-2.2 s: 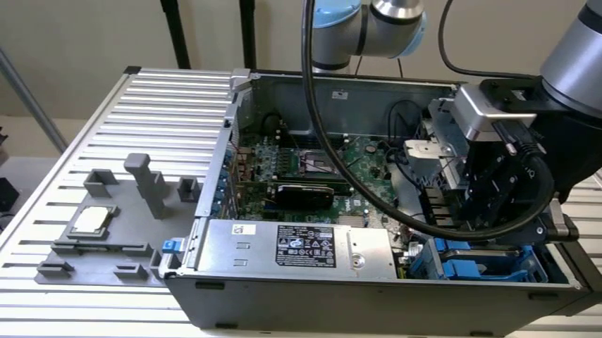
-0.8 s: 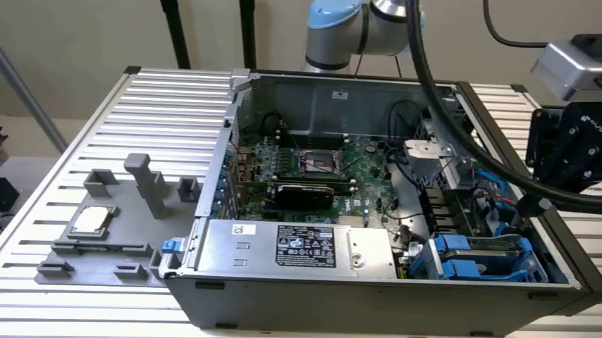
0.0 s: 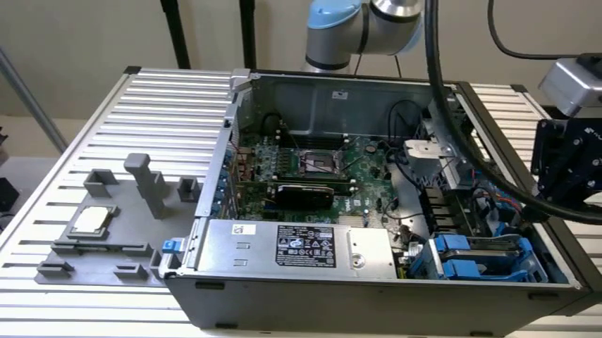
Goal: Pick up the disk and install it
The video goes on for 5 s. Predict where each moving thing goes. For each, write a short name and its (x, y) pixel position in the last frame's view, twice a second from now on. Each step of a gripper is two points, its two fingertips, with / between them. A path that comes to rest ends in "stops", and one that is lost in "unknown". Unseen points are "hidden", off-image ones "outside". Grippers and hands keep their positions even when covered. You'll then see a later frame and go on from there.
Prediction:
gripper: (537, 214)/(537, 214) (532, 218)/(532, 218) (526, 221)/(526, 221) (519, 224)/(519, 224) (515, 226)/(515, 226) (511, 226)/(511, 226) (504, 226)/(504, 226) (504, 226)/(504, 226) (503, 224)/(503, 224) (490, 185)/(525, 244) (486, 185)/(520, 244)

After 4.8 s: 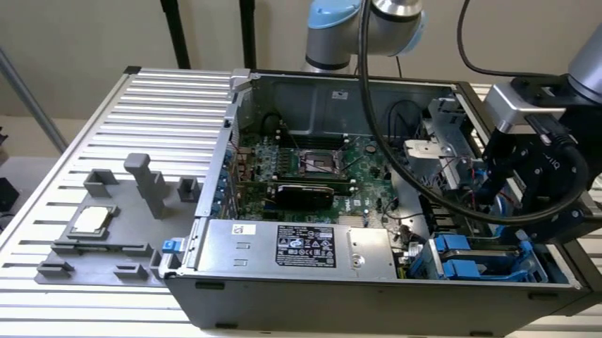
gripper: (488, 185)/(523, 243) (482, 186)/(515, 245) (479, 189)/(512, 250) (482, 193)/(516, 255) (489, 197)/(525, 261) (498, 202)/(535, 270) (510, 203)/(549, 271) (515, 202)/(555, 270) (514, 201)/(555, 269) (512, 201)/(554, 269) (521, 232)/(524, 237)

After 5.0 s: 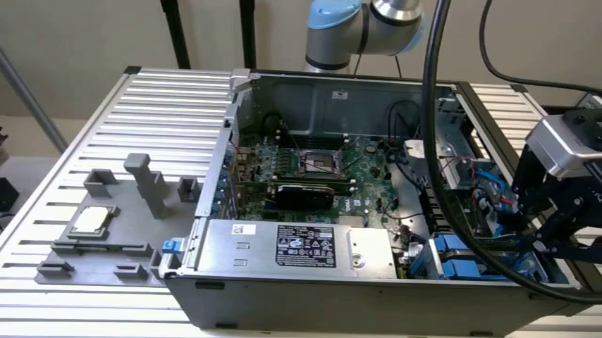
gripper: (521, 232)/(524, 237) (520, 233)/(520, 233) (520, 232)/(520, 232) (519, 231)/(519, 231) (519, 230)/(519, 230) (510, 228)/(510, 228) (504, 228)/(504, 228) (500, 229)/(500, 229) (497, 231)/(497, 231) stops

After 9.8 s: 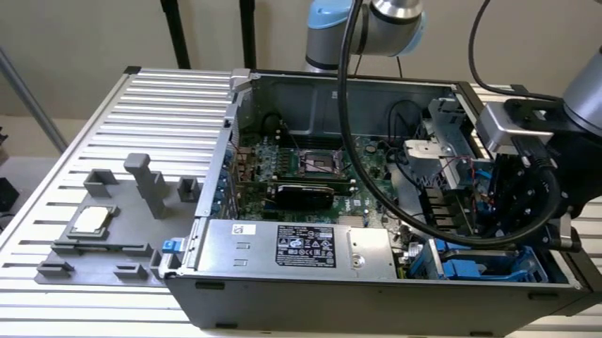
gripper: (494, 236)/(494, 236) (489, 200)/(514, 261) (495, 192)/(523, 253) (491, 191)/(519, 252) (491, 191)/(518, 252) (491, 191)/(518, 252) (491, 191)/(518, 252) (492, 191)/(519, 252) (506, 181)/(537, 243) (516, 171)/(550, 233) (513, 170)/(546, 232)

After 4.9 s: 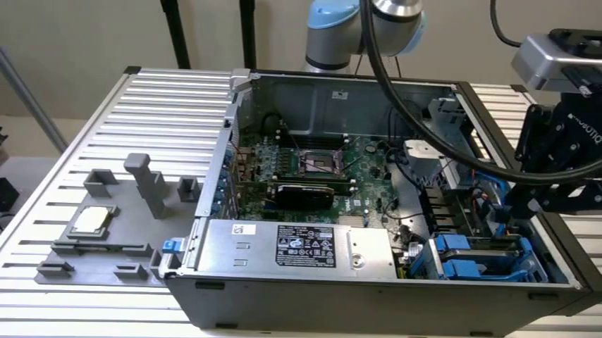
gripper: (514, 170)/(548, 232) (505, 171)/(537, 233) (497, 176)/(527, 236) (496, 179)/(526, 239) (503, 216)/(503, 216) (493, 216)/(493, 216) (490, 219)/(490, 219) (491, 221)/(491, 221) (490, 225)/(490, 225) stops

